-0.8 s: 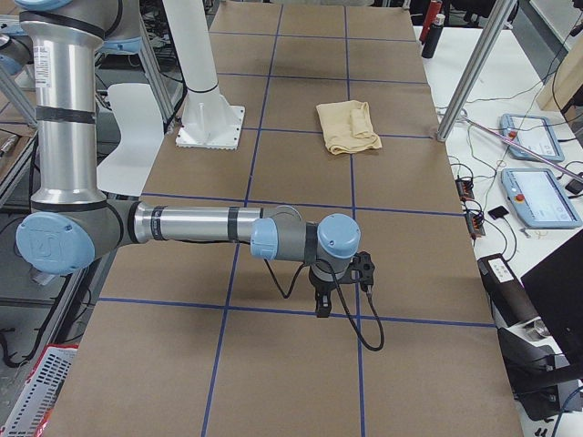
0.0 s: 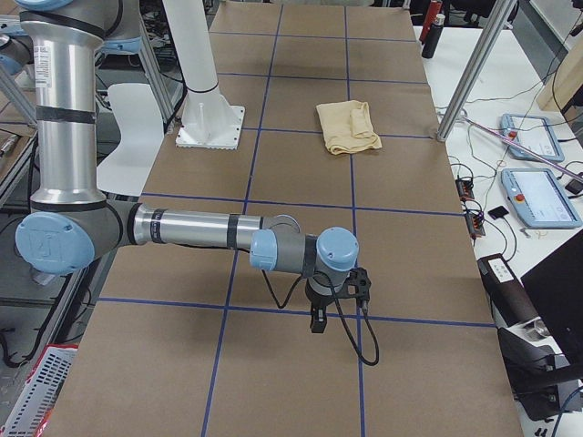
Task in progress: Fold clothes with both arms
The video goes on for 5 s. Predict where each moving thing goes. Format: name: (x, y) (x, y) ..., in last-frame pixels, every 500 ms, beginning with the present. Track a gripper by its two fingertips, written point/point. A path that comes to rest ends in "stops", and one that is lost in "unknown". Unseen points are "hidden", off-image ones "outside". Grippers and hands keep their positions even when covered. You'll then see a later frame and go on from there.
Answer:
robot's right gripper: (314, 293)/(314, 325) (321, 285)/(324, 316) (321, 267)/(320, 298) (323, 260)/(321, 291) stops

